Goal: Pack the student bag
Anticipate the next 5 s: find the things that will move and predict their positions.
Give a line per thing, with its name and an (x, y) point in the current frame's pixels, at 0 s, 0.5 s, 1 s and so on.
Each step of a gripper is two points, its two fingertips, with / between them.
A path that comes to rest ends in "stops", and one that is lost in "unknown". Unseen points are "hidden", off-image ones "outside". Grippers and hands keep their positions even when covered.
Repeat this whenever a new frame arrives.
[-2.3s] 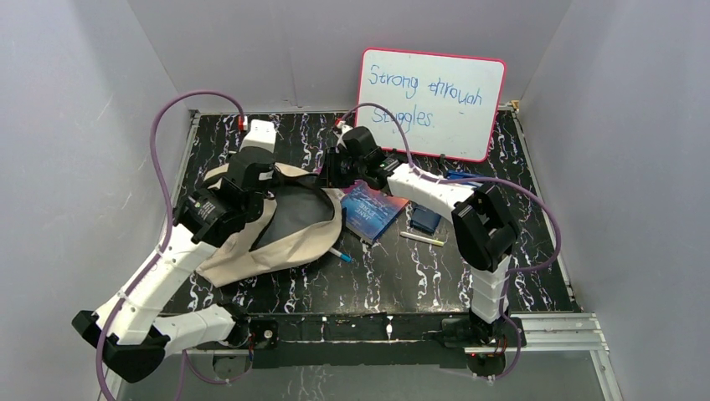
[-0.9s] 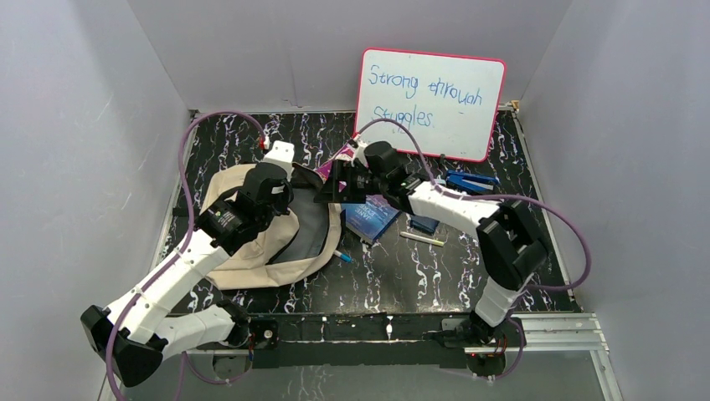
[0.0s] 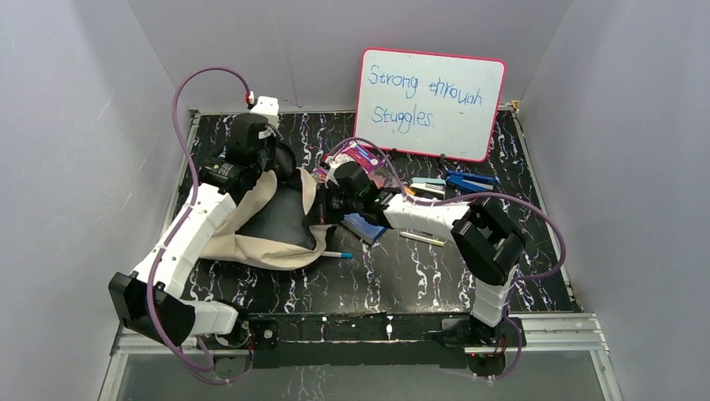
blue and orange book: (374, 206) (374, 206) (374, 206) (374, 206) (374, 206) (374, 206) (374, 206) (376, 211) (378, 216) stops
robot's left gripper: (265, 151)/(267, 152) (260, 183)/(268, 184) (284, 178)/(302, 178) (350, 216)/(368, 217) (341, 224)/(360, 223) (339, 225)/(361, 222) (338, 228)/(359, 223) (343, 229)/(364, 224) (344, 227)/(364, 222) (346, 224)/(364, 221) (343, 217)/(362, 214)
robot's right gripper: (304, 223)/(304, 223) (303, 227)/(316, 226) (371, 177)/(393, 178) (395, 180)/(415, 184) (393, 186)/(413, 191) (396, 188)/(417, 194) (391, 187)/(408, 191) (395, 199)/(410, 203) (398, 202)/(414, 204) (401, 216)/(418, 219) (395, 232)/(411, 235)

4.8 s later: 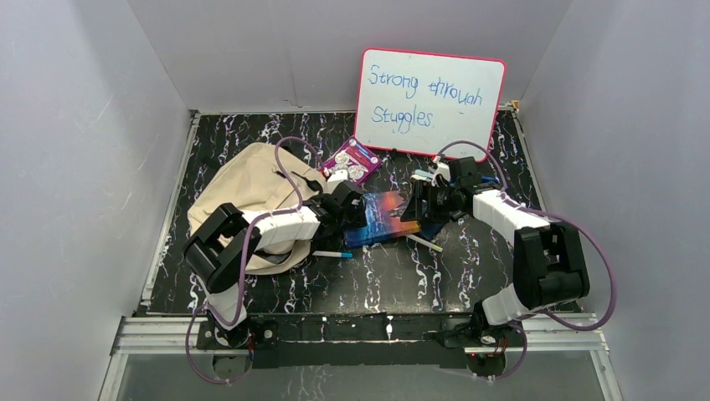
blue and orange book: (378, 219) (375, 223) (375, 224) (376, 225) (374, 224) (373, 216) (372, 208) (372, 203) (374, 214) (365, 229) (363, 230)
robot's left gripper: (345, 222)/(364, 220) (343, 214)/(362, 213) (335, 214)/(355, 216) (341, 216)/(360, 219) (342, 216)/(360, 219) (341, 214)/(359, 216) (340, 211)/(368, 218) (362, 213)/(386, 235) (366, 218)/(377, 229) (359, 229)/(365, 235) (358, 231)/(364, 237)
robot's right gripper: (400, 219)/(416, 221) (393, 237)/(409, 241) (396, 233)/(416, 240) (396, 240)/(412, 254) (392, 233)/(401, 242) (393, 222)/(400, 226) (394, 204)/(400, 206) (394, 207)/(399, 210) (395, 211)/(400, 215) (391, 204)/(405, 214) (390, 208)/(405, 221)

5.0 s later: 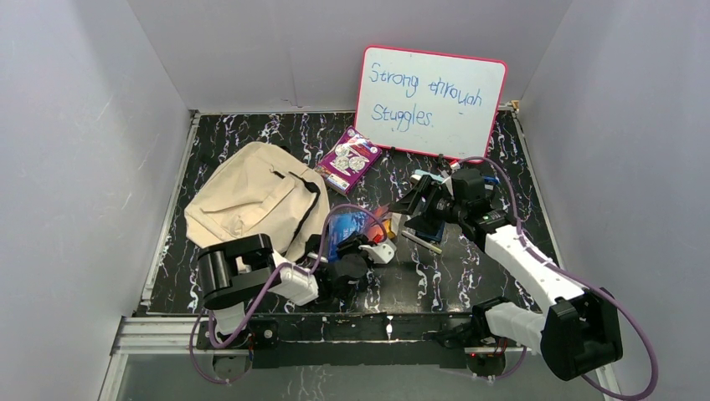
beige backpack: (259, 206) (259, 206) (259, 206) (259, 206) (259, 206) (259, 206) (259, 206) (264, 209) (281, 215) (288, 217) (287, 215)
blue and orange book: (363, 230) (364, 232) (365, 234) (365, 234) (369, 232) (376, 228) (377, 228) (382, 227) (395, 219) (385, 212) (358, 204)
white marker with blue cap: (328, 260) (328, 260) (328, 260) (328, 261) (329, 261) (329, 261) (330, 261) (333, 262) (347, 267) (354, 269) (355, 268)
robot's left gripper: (358, 231)/(364, 237) (359, 232)/(364, 238) (360, 233)/(366, 240) (360, 228)/(375, 245) (352, 212)/(384, 228) (289, 213)/(318, 222) (288, 222)/(302, 228) (295, 206)/(297, 207) (308, 190)/(310, 191) (299, 175)/(301, 176) (302, 168)/(304, 168)
robot's right gripper: (390, 208)/(405, 222) (386, 212)/(399, 229) (382, 215)/(391, 227) (385, 220)/(389, 226) (390, 217)/(394, 222) (396, 216)/(400, 220) (396, 216)/(401, 220) (400, 215)/(405, 219) (414, 211)/(420, 214) (410, 195)/(415, 199) (374, 190)/(378, 193)

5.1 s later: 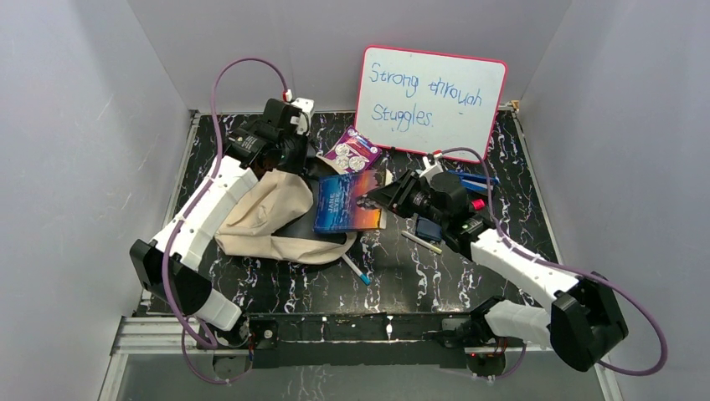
blue and orange book: (351, 202) (340, 195) (325, 192) (308, 192) (302, 192) (297, 193) (294, 195) (302, 202) (303, 205) (298, 207) (297, 208)
robot's left gripper: (302, 165)/(305, 166) (306, 165)/(308, 166) (307, 163)/(310, 163) (309, 162)/(311, 162) (309, 162)/(312, 162) (311, 162)/(313, 163) (311, 162)/(313, 163) (311, 165)/(313, 166) (311, 165)/(313, 166) (311, 166)/(313, 167) (308, 179)/(311, 180)
robot's right gripper: (370, 193)/(374, 196) (358, 186)/(362, 190) (339, 182)/(342, 187) (323, 182)/(326, 187) (314, 186)/(317, 190) (308, 180)/(311, 184) (311, 191)/(314, 196) (318, 192)/(337, 202) (325, 194)/(342, 200) (311, 200)/(327, 206) (342, 177)/(363, 182)

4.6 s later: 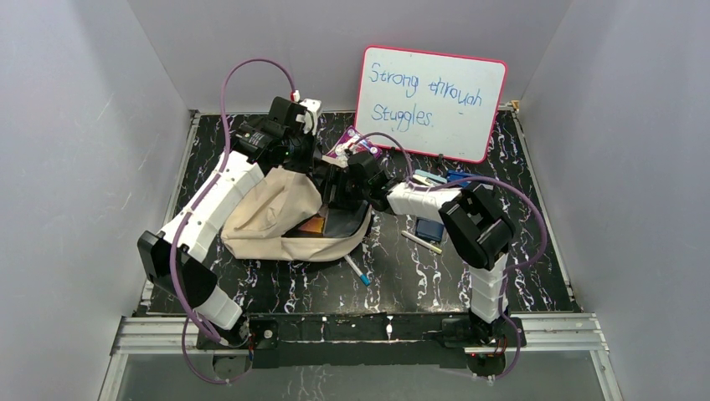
beige backpack: (295, 212) (295, 212) (295, 212) (294, 210) (290, 210) (288, 218) (291, 223) stops
robot's left gripper: (311, 167)/(313, 167) (304, 187)/(306, 188) (282, 185)/(285, 185) (259, 174)/(262, 175) (247, 162)/(250, 162) (297, 184)/(303, 186) (316, 170)/(337, 176) (326, 151)/(345, 156) (322, 141)/(338, 146) (328, 153)/(343, 157) (327, 163)/(340, 167)
robot's right gripper: (312, 200)/(329, 205) (356, 170)/(378, 176) (372, 178)/(393, 185) (373, 184)/(394, 191) (372, 186)/(393, 192) (373, 187)/(394, 194) (378, 189)/(398, 197) (381, 179)/(400, 190) (376, 176)/(394, 187) (365, 161)/(379, 174) (352, 162)/(364, 174)

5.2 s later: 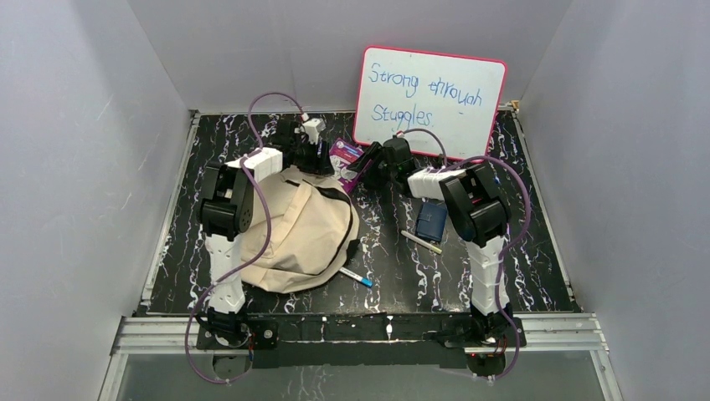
purple book: (343, 166) (342, 168) (343, 170) (347, 173) (350, 175) (346, 168) (346, 165) (350, 168) (359, 169) (372, 165) (368, 191)
robot's left gripper: (322, 170)/(335, 173) (320, 173)/(332, 175) (322, 172)/(330, 173) (330, 171)/(332, 172) (334, 174)/(336, 173) (326, 163)/(328, 162) (327, 164)/(329, 163) (321, 162)/(328, 158) (310, 135)/(321, 133) (330, 130)/(345, 145) (343, 155)/(350, 178)
robot's right gripper: (348, 168)/(360, 180) (347, 170)/(357, 179) (348, 174)/(357, 181) (354, 179)/(364, 185) (359, 181)/(373, 191) (364, 179)/(377, 191) (353, 169)/(364, 180) (354, 171)/(356, 173) (365, 161)/(369, 161) (380, 170)/(384, 166) (377, 196)/(378, 190)

